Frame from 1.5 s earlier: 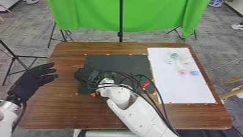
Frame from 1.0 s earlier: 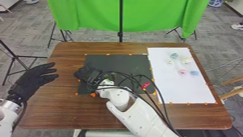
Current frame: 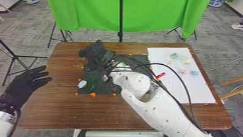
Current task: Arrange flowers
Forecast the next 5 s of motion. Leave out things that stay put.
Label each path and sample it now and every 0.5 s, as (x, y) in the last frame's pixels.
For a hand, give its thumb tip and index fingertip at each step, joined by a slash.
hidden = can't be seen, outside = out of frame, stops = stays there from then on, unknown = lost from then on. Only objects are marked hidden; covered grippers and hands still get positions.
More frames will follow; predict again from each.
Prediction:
pink flower: (183, 72) (183, 72) (183, 72) (178, 71) (165, 67) (125, 54) (101, 54) hidden hidden hidden (98, 67)
left hand: (51, 79)/(48, 73) (50, 80)/(47, 75) (49, 82)/(46, 77) (49, 83)/(46, 77) (49, 83)/(46, 78) (52, 83)/(49, 78) (56, 80)/(53, 74) (58, 76)/(56, 71) (60, 74)/(58, 69) (61, 73)/(58, 67) (58, 75)/(56, 70)
right hand: (86, 61)/(80, 55) (130, 68)/(128, 62) (173, 75)/(175, 69) (178, 75)/(179, 69) (165, 71)/(165, 65) (126, 58)/(125, 52) (100, 58)/(97, 52) (91, 61)/(87, 56) (92, 62)/(87, 56) (92, 60)/(88, 52) (91, 54)/(87, 44)

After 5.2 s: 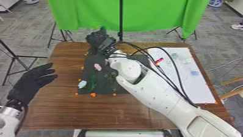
blue flower: (194, 73) (194, 73) (194, 73) (194, 73) (195, 73) (195, 73) (193, 72) (181, 68) (147, 65) (114, 65) (105, 67)
left hand: (57, 76)/(55, 71) (56, 79)/(54, 73) (55, 81)/(52, 76) (55, 83)/(52, 78) (55, 83)/(52, 78) (55, 84)/(52, 79) (54, 84)/(52, 79) (55, 84)/(52, 79) (56, 85)/(53, 80) (58, 85)/(55, 80) (59, 84)/(56, 79)
right hand: (90, 51)/(87, 41) (135, 61)/(135, 51) (180, 71)/(183, 61) (196, 77)/(201, 68) (195, 79)/(199, 70) (195, 76)/(198, 70) (193, 75)/(195, 69) (181, 72)/(183, 65) (149, 69)/(147, 62) (118, 67)/(113, 61) (109, 69)/(105, 63)

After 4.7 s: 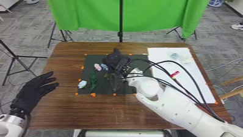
blue flower: (104, 67) (106, 68) (107, 68) (109, 69) (111, 70) stops
small cream flower: (170, 62) (170, 62) (170, 62) (170, 62) (170, 62) hidden hidden (170, 62) hidden hidden (144, 61)
right hand: (109, 68)/(104, 62) (110, 69)/(105, 63) (111, 70)/(106, 64) (112, 70)/(106, 63) (117, 65)/(111, 56) (144, 60)/(143, 50) (169, 63)/(171, 53) (170, 65)/(171, 57) (169, 65)/(169, 57) (164, 64)/(164, 56) (146, 64)/(144, 57)

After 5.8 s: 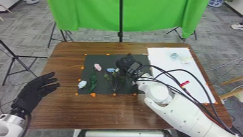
small cream flower: (118, 70) (122, 72) (120, 75) stops
large cream flower: (186, 61) (186, 61) (186, 61) (186, 60) (184, 60) (183, 60) (156, 60) (134, 64) (136, 67) (135, 70) (135, 70)
right hand: (121, 73)/(117, 66) (124, 74)/(121, 67) (125, 73)/(122, 64) (141, 63)/(141, 52) (158, 64)/(158, 54) (175, 64)/(176, 56) (159, 64)/(158, 56) (138, 68)/(136, 61) (139, 70)/(137, 62) (139, 73)/(136, 65) (147, 65)/(144, 53)

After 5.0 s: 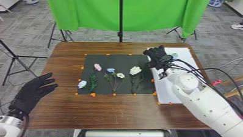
teal flower: (174, 56) hidden (176, 57) (170, 57) (157, 64) (151, 77) (147, 83) stops
left hand: (58, 85)/(55, 80) (58, 85)/(55, 80) (58, 85)/(56, 80) (58, 85)/(56, 80) (59, 85)/(56, 80) (59, 85)/(57, 80) (58, 85)/(55, 80) (58, 85)/(55, 80) (56, 83)/(54, 78) (50, 82)/(50, 75) (55, 83)/(54, 76)
right hand: (147, 65)/(144, 53) (167, 60)/(166, 45) (173, 60)/(173, 51) (170, 61)/(171, 53) (158, 67)/(158, 60) (152, 80)/(151, 72) (147, 86)/(147, 77) (147, 83)/(146, 70) (159, 69)/(158, 54) (175, 61)/(175, 50) (171, 74)/(173, 67)

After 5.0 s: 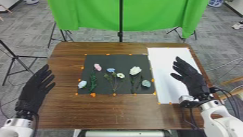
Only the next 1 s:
left hand: (55, 83)/(54, 76) (59, 84)/(60, 78) (60, 85)/(60, 79)
right hand: (171, 74)/(173, 67) (169, 77)/(171, 71) (168, 78)/(169, 71)

